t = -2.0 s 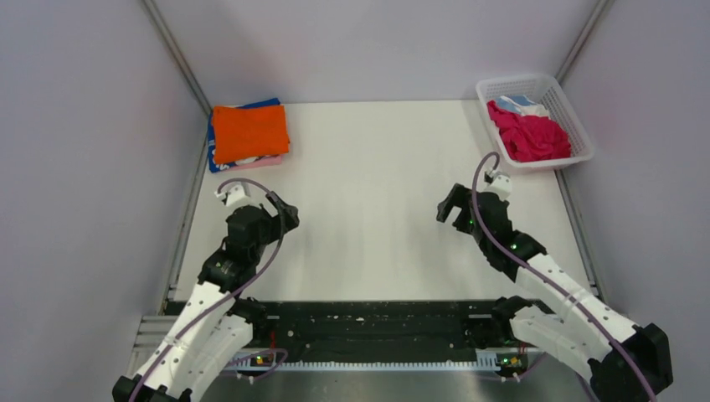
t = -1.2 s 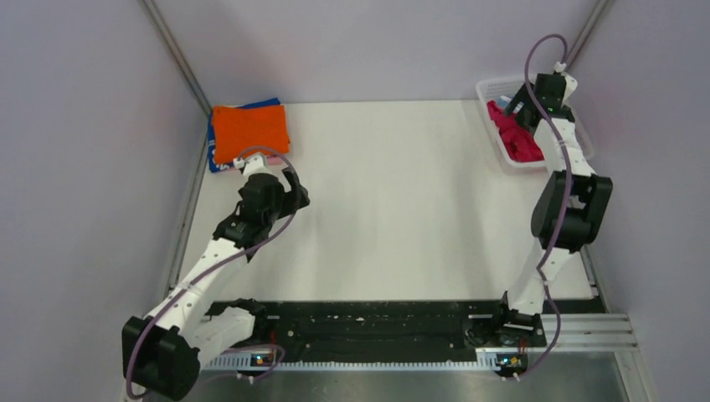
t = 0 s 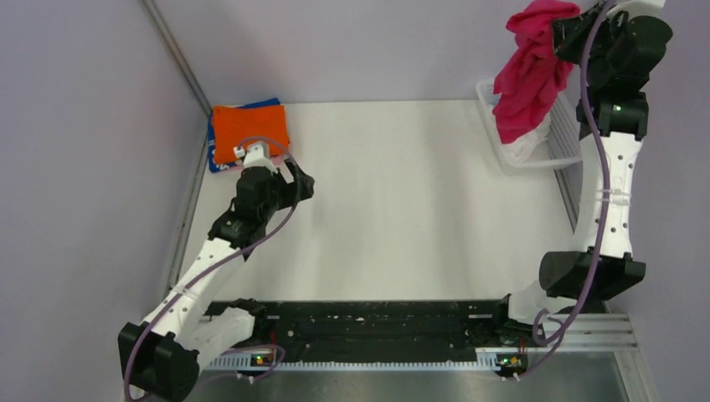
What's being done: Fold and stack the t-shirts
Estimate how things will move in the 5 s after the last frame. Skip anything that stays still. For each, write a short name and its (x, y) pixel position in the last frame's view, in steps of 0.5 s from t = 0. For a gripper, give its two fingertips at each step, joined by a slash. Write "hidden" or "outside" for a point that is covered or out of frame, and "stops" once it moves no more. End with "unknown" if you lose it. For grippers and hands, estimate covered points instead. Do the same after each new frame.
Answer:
crimson t-shirt: (531, 69) (422, 134) (372, 206) (377, 209) (377, 209) (377, 209) (376, 208) (374, 203) (372, 190) (365, 197) (372, 224)
robot's left gripper: (283, 189)/(311, 179) (267, 199)/(295, 184) (276, 207)/(303, 192) (288, 221)/(310, 206) (315, 202)/(315, 201) (313, 205)/(313, 205) (306, 200)/(306, 200) (289, 187)/(289, 187) (270, 155)/(270, 155) (171, 128)/(171, 128) (196, 117)/(196, 117)
robot's right gripper: (552, 22)/(553, 22) (399, 75)/(399, 75) (444, 204)/(470, 214) (422, 196)/(451, 195) (389, 197)/(407, 185) (387, 198)/(392, 193) (399, 186)/(399, 186) (422, 174)/(423, 174) (437, 158)/(438, 158) (483, 160)/(483, 159) (465, 151)/(466, 151)

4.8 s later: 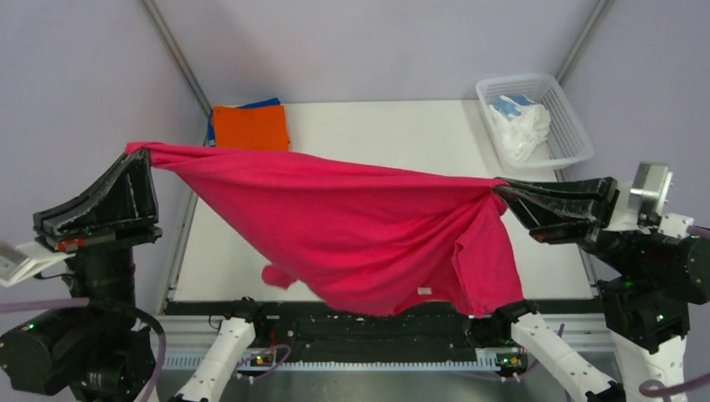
crimson t-shirt: (364, 225) (381, 223) (388, 219) (387, 217) (384, 213) (382, 197) (382, 192) stops
robot's left gripper: (140, 139)/(140, 139) (247, 175)/(271, 158) (279, 182)/(303, 167) (327, 174)/(348, 161) (322, 215)/(345, 201) (319, 224)/(343, 209) (262, 239)/(282, 218) (272, 254)/(283, 242) (281, 242)/(281, 242) stops
robot's right gripper: (492, 175)/(492, 174) (419, 156)/(438, 150) (414, 167)/(445, 165) (419, 238)/(447, 243) (417, 197)/(445, 203) (401, 146)/(428, 146) (433, 167)/(462, 172) (430, 199)/(457, 206) (431, 209)/(458, 216) (430, 255)/(452, 257) (440, 268)/(453, 270)

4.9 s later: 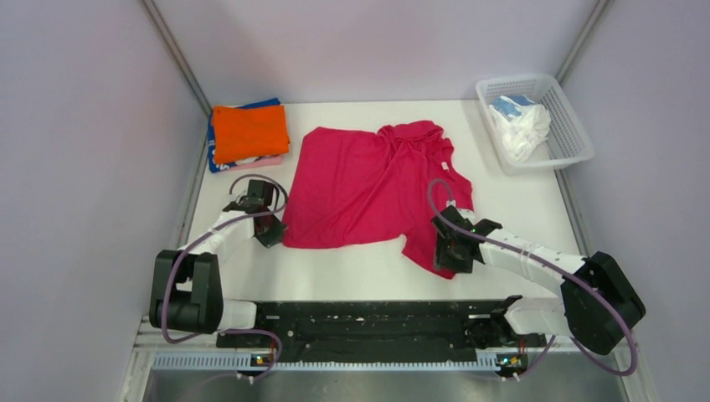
crimson t-shirt: (382, 192) (373, 176) (367, 144) (368, 172) (371, 217) (373, 237) stops
robot's left gripper: (281, 239)/(281, 239) (278, 223)/(278, 223) (232, 122)/(232, 122) (127, 88)/(127, 88) (192, 101)/(192, 101) (273, 167)/(273, 167) (267, 159)/(290, 142) (281, 186)/(304, 169) (283, 202)/(307, 186) (285, 202)/(309, 187) (289, 219)/(313, 204)
robot's right gripper: (439, 268)/(454, 270) (450, 244)/(450, 244) (500, 123)/(500, 123) (611, 73)/(612, 72) (562, 87)/(563, 87) (457, 137)/(458, 137) (418, 144)/(447, 141) (400, 168)/(427, 170) (387, 151)/(412, 153) (395, 137)/(423, 138) (453, 230)/(482, 239)

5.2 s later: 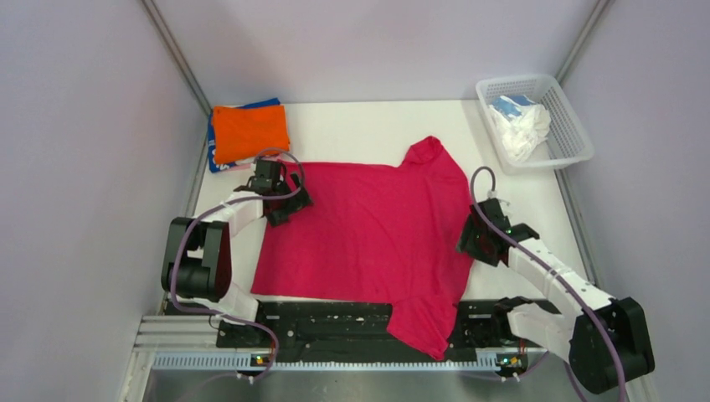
crimson t-shirt: (374, 238) (374, 238) (374, 238) (374, 238) (374, 237) (374, 237) (374, 235) (374, 235) (384, 214) (389, 201) (389, 200)
robot's left gripper: (289, 219)/(313, 204) (288, 219)/(311, 203) (286, 220)/(309, 205) (284, 206)/(308, 190) (286, 212)/(310, 197) (283, 212)/(308, 197) (283, 204)/(307, 190) (289, 206)/(314, 193) (295, 185)/(319, 172) (305, 175)/(328, 162) (279, 212)/(306, 196)
robot's right gripper: (461, 250)/(480, 257) (472, 261)/(474, 262) (469, 253)/(496, 265) (436, 182)/(466, 192) (397, 160)/(422, 167) (387, 137)/(410, 144) (391, 127)/(416, 130) (428, 192)/(458, 197) (436, 168)/(464, 174) (442, 153)/(469, 160) (480, 155)/(509, 173)

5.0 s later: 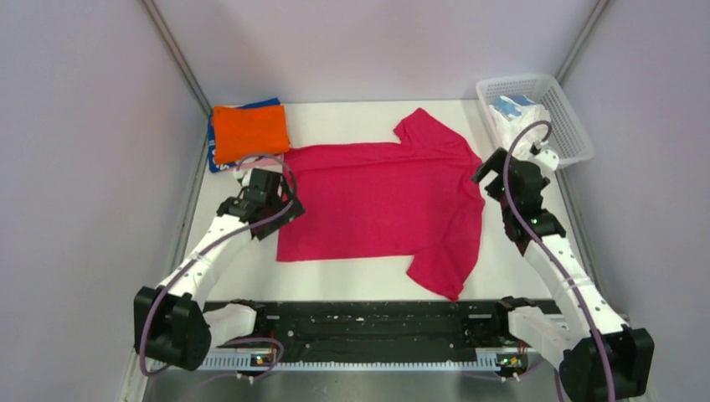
robot's left gripper: (274, 230)/(300, 213) (269, 267)/(281, 253) (279, 254)/(281, 251) (279, 253)/(279, 253) (280, 256)/(280, 256) (279, 256)/(279, 256) (279, 256)/(279, 256) (277, 261)/(277, 261) (277, 268)/(277, 268) (279, 242)/(279, 242) (272, 230)/(272, 230)
robot's right gripper: (480, 167)/(508, 185) (474, 194)/(500, 212) (465, 206)/(493, 221) (439, 251)/(465, 255) (439, 299)/(457, 299) (437, 290)/(454, 290) (436, 288)/(449, 287) (451, 301)/(451, 301) (443, 295)/(443, 295) (441, 234)/(442, 234) (445, 192)/(446, 192)

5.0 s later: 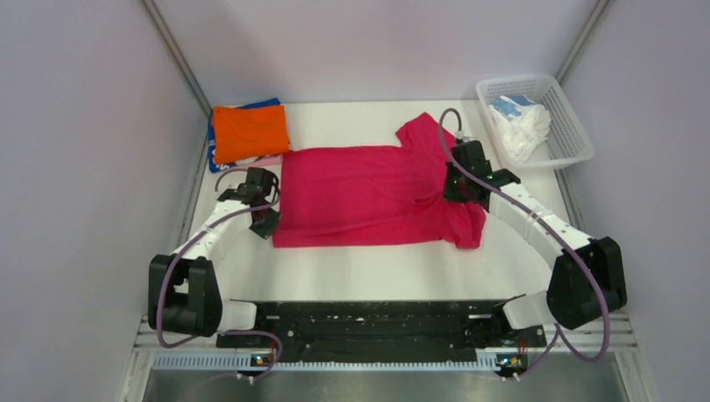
robot's left gripper: (272, 231)/(272, 231) (273, 220)/(273, 220) (271, 214)/(278, 205) (265, 204)/(285, 181) (294, 233)/(317, 214) (292, 231)/(314, 212) (282, 229)/(305, 210) (278, 231)/(302, 213) (275, 236)/(299, 218) stops
robot's right gripper: (446, 194)/(446, 194) (436, 169)/(437, 169) (442, 164)/(443, 164) (438, 161)/(469, 159) (448, 221)/(470, 220) (454, 219)/(459, 216) (478, 234)/(478, 234) (486, 239)/(513, 225) (494, 168)/(533, 170) (419, 197)/(447, 202) (409, 205)/(436, 212)

